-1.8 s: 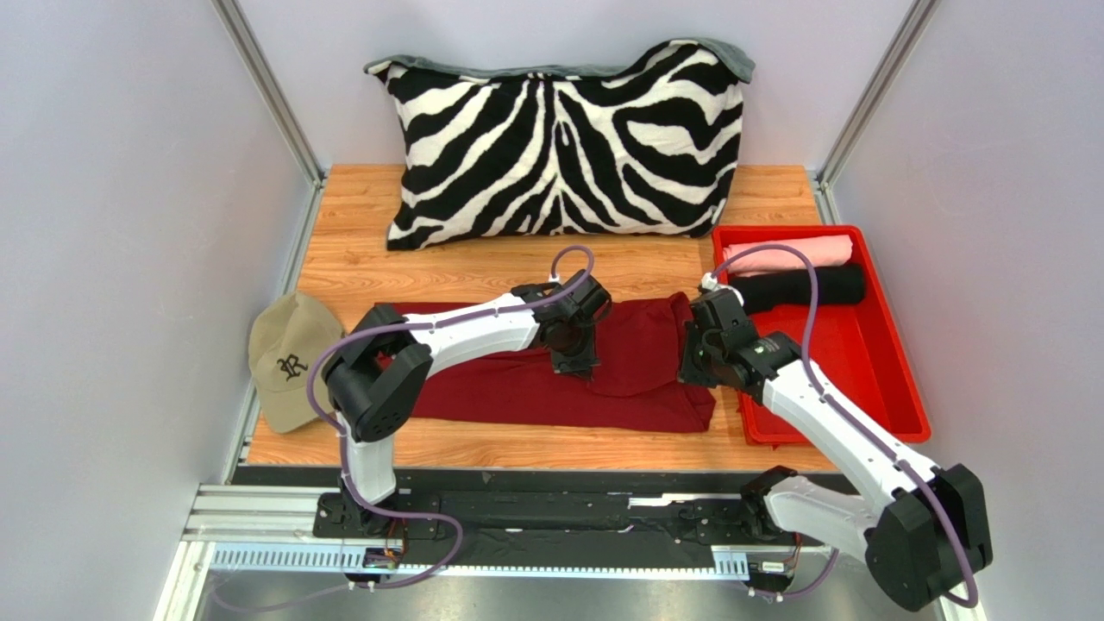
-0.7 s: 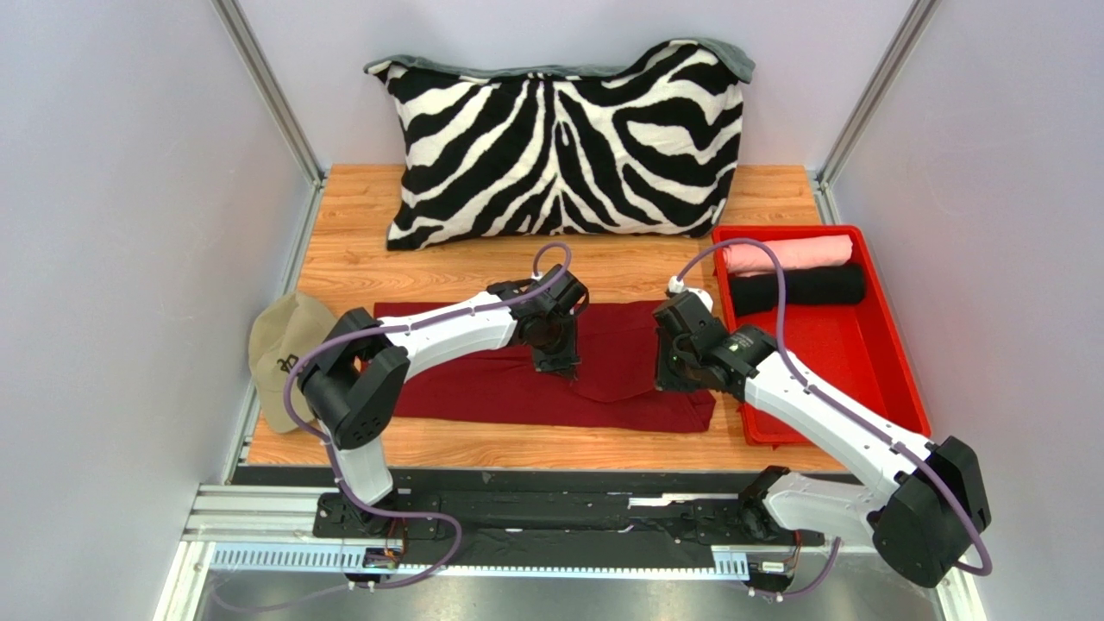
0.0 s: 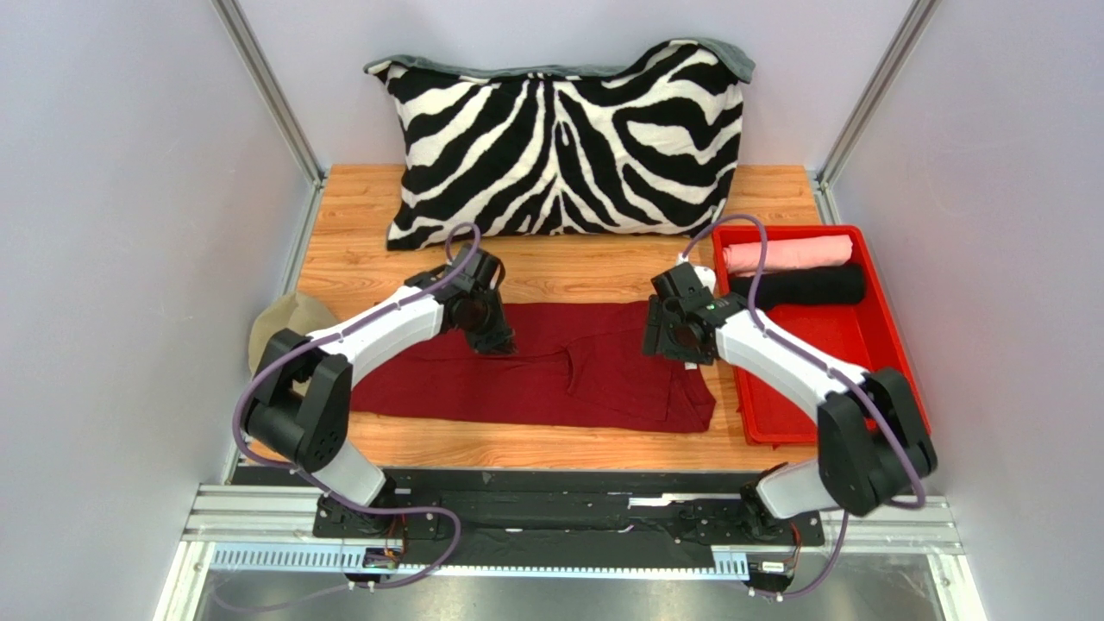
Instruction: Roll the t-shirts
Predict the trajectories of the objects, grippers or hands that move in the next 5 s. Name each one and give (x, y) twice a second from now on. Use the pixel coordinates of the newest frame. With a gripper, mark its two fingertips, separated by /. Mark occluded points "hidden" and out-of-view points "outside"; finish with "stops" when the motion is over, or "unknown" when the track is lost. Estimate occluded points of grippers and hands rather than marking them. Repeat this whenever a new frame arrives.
dark red t-shirt: (536, 366) (546, 367) (559, 368) (569, 369) (573, 362) (580, 349) (573, 359) stops
robot's left gripper: (511, 353)/(513, 352) (506, 380)/(508, 378) (577, 388)/(580, 386) (524, 374)/(529, 371) (490, 386)/(494, 382) (483, 360)/(489, 355) (446, 399)/(453, 390) (437, 402)/(444, 393) (424, 408)/(431, 399) (426, 415)/(442, 396) (424, 425)/(439, 407)
robot's right gripper: (653, 352)/(686, 357) (645, 325)/(674, 330) (651, 270)/(681, 272) (639, 287)/(670, 288) (637, 298)/(664, 301) (639, 281)/(669, 284) (587, 340)/(619, 334) (580, 372)/(608, 368) (527, 449)/(538, 442) (511, 459)/(526, 447) (503, 482)/(518, 465)

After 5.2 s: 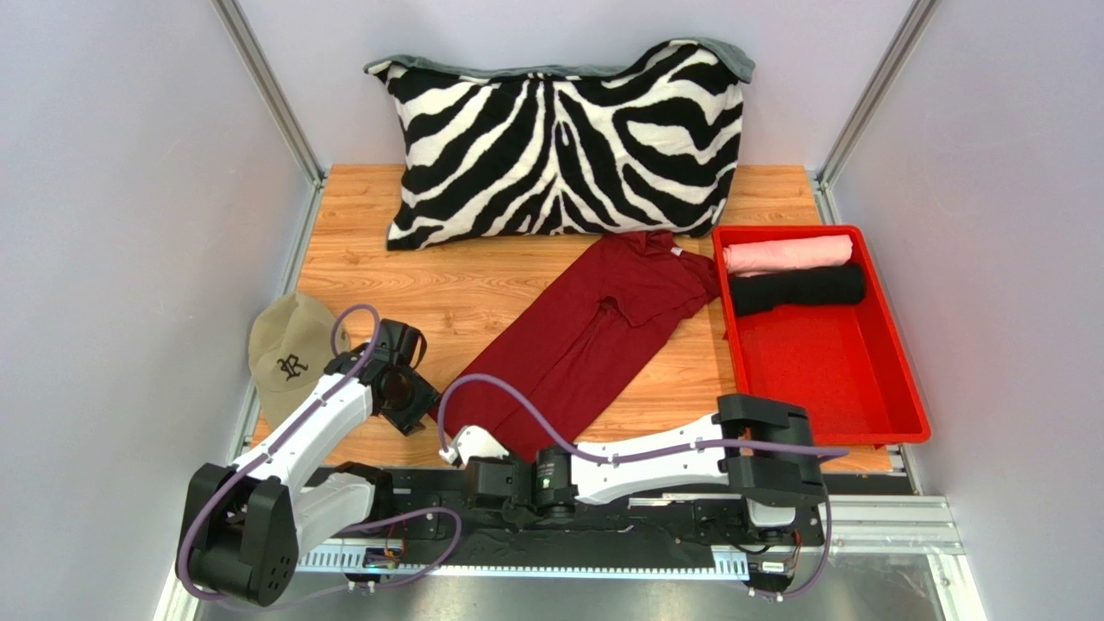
dark red t-shirt: (576, 354) (576, 354) (580, 349) (578, 345) (578, 345) (578, 345) (581, 343) (590, 335) stops
robot's left gripper: (422, 423)/(435, 408) (427, 414)/(429, 412) (436, 391)/(436, 391) (472, 351)/(472, 351) (427, 404)/(437, 394) (428, 422)/(440, 409) (442, 404)/(442, 404) (473, 350)/(473, 350) (494, 350)/(494, 350) (500, 339)/(513, 335) (485, 350)/(485, 350)
robot's right gripper: (507, 509)/(520, 489) (512, 498)/(520, 486) (515, 479)/(515, 479) (541, 429)/(541, 429) (544, 433)/(544, 433) (546, 435)/(546, 435) (546, 432)/(546, 432) (562, 415)/(562, 415) (573, 416)/(573, 416) (576, 416)/(588, 411) (548, 403)/(552, 401)

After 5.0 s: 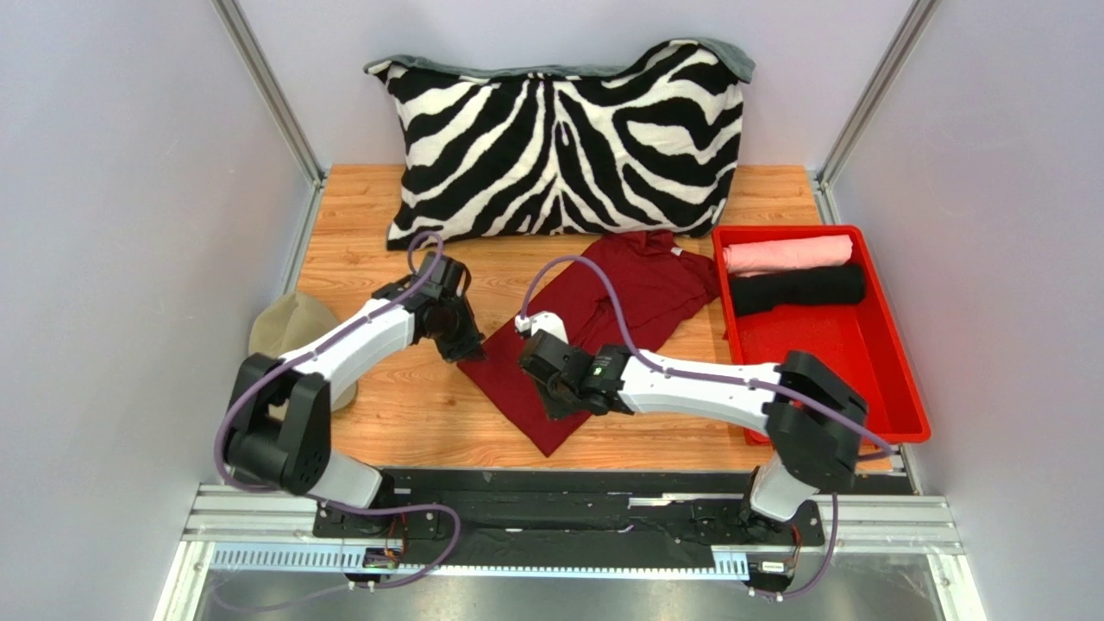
robot's left gripper: (485, 355)/(485, 355) (489, 367)/(489, 367) (484, 358)/(484, 358) (484, 356)/(484, 356) (485, 355)/(485, 355) (485, 354)/(485, 354) (452, 355)/(464, 344) (459, 382)/(472, 369) (471, 372)/(471, 372) (466, 366)/(466, 366) (462, 369)/(462, 369)
robot's right gripper: (548, 406)/(552, 404) (567, 424)/(570, 423) (511, 392)/(514, 390) (536, 416)/(541, 414) (546, 429)/(550, 427) (558, 439)/(563, 436) (566, 443)/(572, 439) (556, 435)/(563, 431) (539, 438)/(554, 426) (499, 434)/(521, 412) (501, 426)/(521, 405)

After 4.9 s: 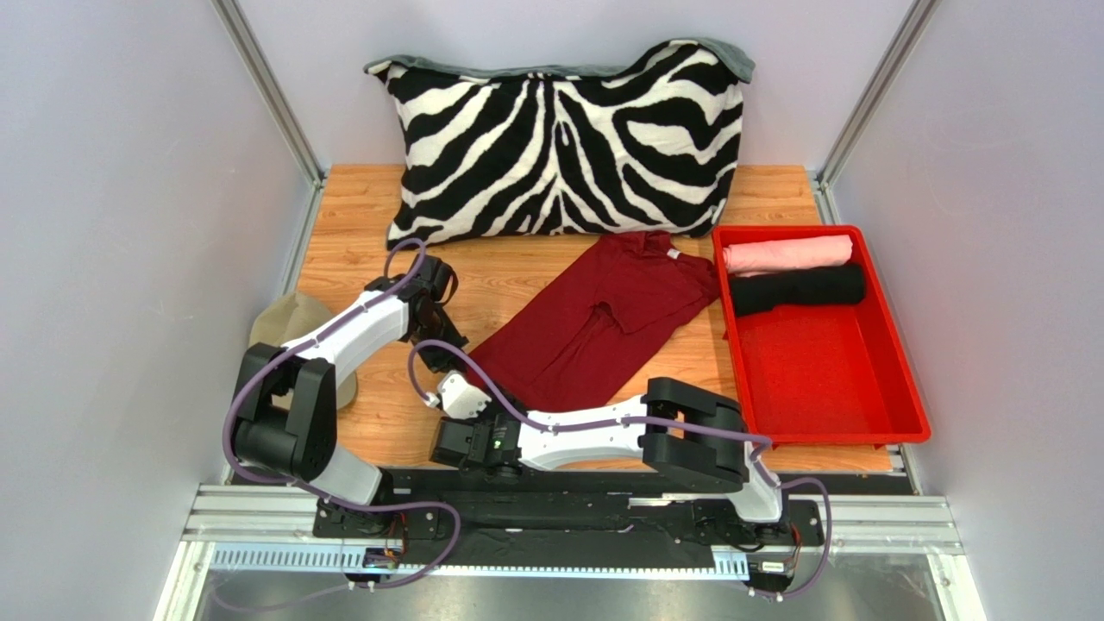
robot's left gripper: (463, 370)/(463, 370) (461, 367)/(461, 367) (459, 367)/(459, 367) (458, 369)/(458, 369) (458, 366)/(458, 366) (454, 366)/(454, 366) (454, 355)/(459, 352) (452, 367)/(470, 357) (466, 375)/(485, 365) (478, 383)/(482, 381) (488, 378)/(488, 378)
robot's right gripper: (500, 428)/(521, 406) (498, 434)/(516, 413) (514, 428)/(529, 414) (538, 434)/(549, 424) (539, 450)/(544, 444) (535, 452)/(539, 449) (532, 445)/(536, 444) (534, 446)/(536, 445) (533, 444)/(535, 444) (534, 444)/(536, 443) (531, 435)/(547, 430)

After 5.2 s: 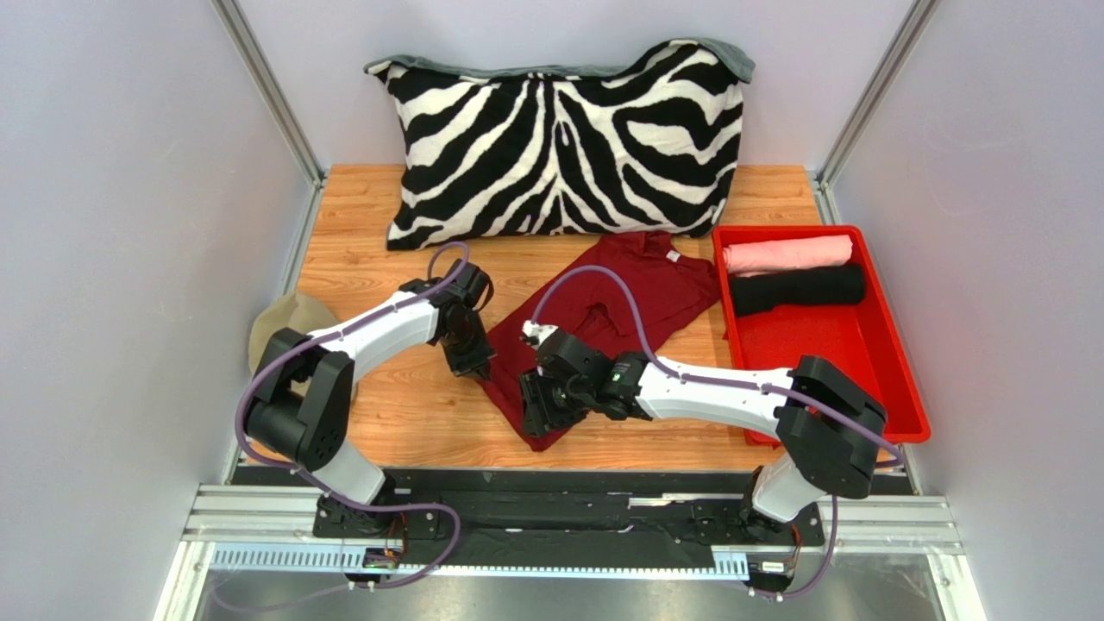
robot's left gripper: (488, 377)/(488, 377) (491, 373)/(491, 373) (492, 372)/(492, 372) (489, 362)/(504, 357) (496, 376)/(497, 376) (513, 375)/(513, 375) (506, 369)/(510, 367) (512, 378)/(513, 378) stops
robot's right gripper: (524, 430)/(542, 423) (507, 417)/(523, 408) (521, 411)/(524, 410) (531, 404)/(532, 403) (529, 405)/(530, 405) (532, 405)/(532, 405) (532, 405)/(533, 405) (530, 404)/(538, 405) (546, 417)/(555, 416) (559, 435)/(564, 435) (539, 409)/(547, 406)

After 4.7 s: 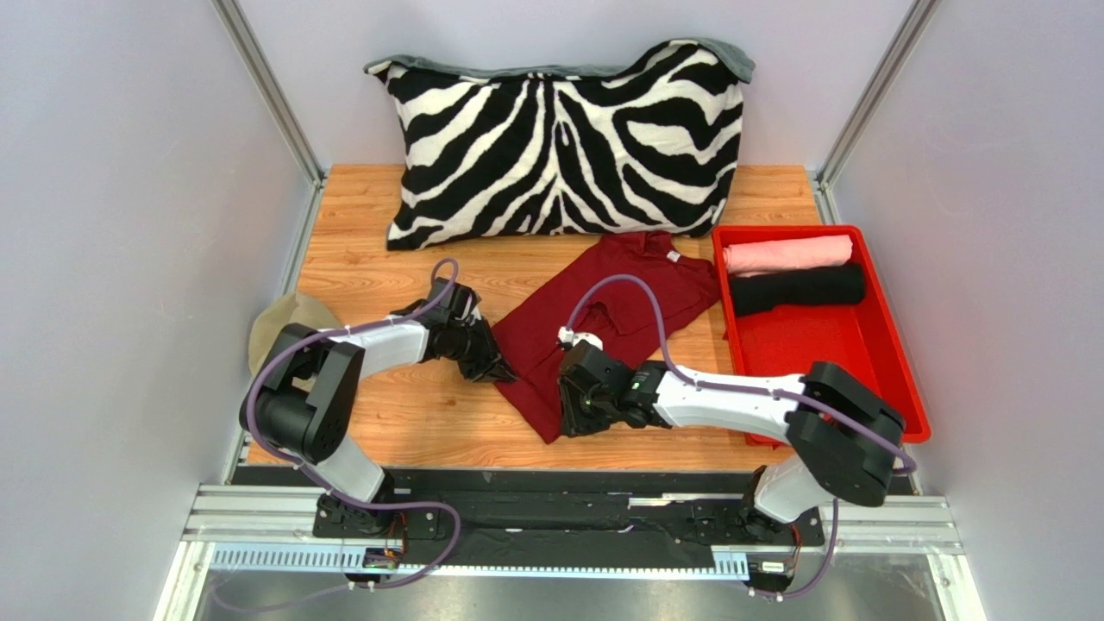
robot's left gripper: (514, 377)/(514, 376) (514, 377)/(515, 376) (510, 375)/(512, 374) (486, 353)/(491, 351) (474, 343)/(474, 343) (478, 351)/(478, 351) (462, 343)/(466, 339) (468, 342)/(470, 340) (446, 359)/(460, 345) (454, 372)/(470, 355) (461, 358)/(473, 346)
robot's right gripper: (563, 431)/(569, 429) (534, 413)/(541, 409) (545, 429)/(550, 426) (538, 428)/(543, 426) stops

